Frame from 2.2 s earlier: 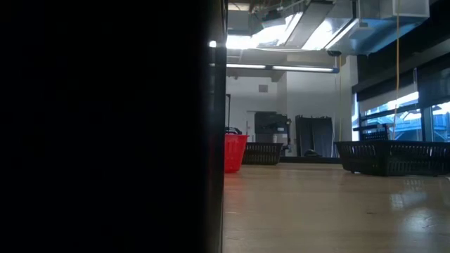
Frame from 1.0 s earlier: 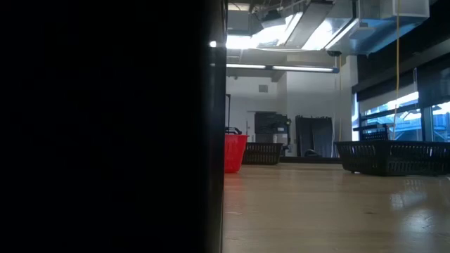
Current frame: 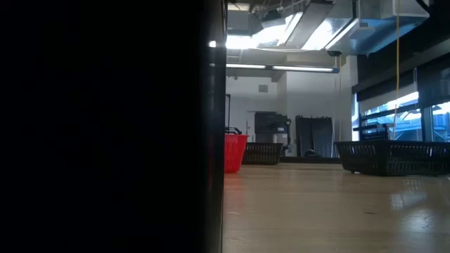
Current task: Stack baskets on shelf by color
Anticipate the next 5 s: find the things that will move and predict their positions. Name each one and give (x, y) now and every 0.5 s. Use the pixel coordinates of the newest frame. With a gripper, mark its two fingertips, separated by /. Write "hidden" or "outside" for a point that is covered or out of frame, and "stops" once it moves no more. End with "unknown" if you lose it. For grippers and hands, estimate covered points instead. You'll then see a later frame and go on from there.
right gripper: outside outside outside outside outside outside outside outside outside (250, 56)/(254, 56) (258, 83)/(261, 82)

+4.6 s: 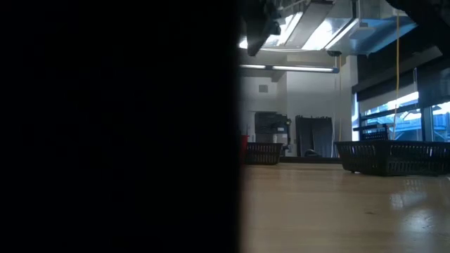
black slotted plastic basket: (260, 153) (260, 153) (260, 153) (260, 153) (260, 153) (260, 153) (262, 152) (266, 126) (269, 70) (271, 25) (270, 21)
right gripper: (250, 56)/(254, 56) (260, 89)/(263, 89) (269, 123)/(271, 123) (270, 140)/(273, 139) (267, 145)/(269, 144) (265, 150)/(267, 149) (266, 152)/(268, 151) (273, 124)/(275, 123) (282, 70)/(284, 69) (285, 28)/(287, 28) (281, 24)/(283, 24)

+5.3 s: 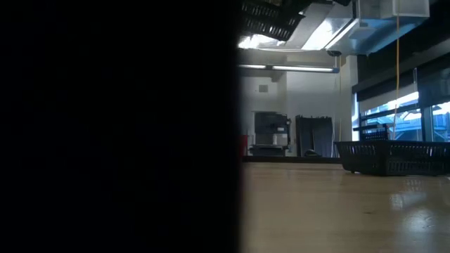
black slotted plastic basket: (268, 19) (269, 18) (269, 18) (269, 18) (269, 18) (266, 22) (261, 33) (248, 32) hidden hidden hidden
right gripper: (281, 22)/(283, 22) (281, 21)/(283, 21) (281, 21)/(283, 21) (281, 21)/(283, 21) (281, 21)/(283, 21) (279, 26)/(281, 26) (268, 23)/(271, 24) (248, 5)/(253, 7) outside outside outside

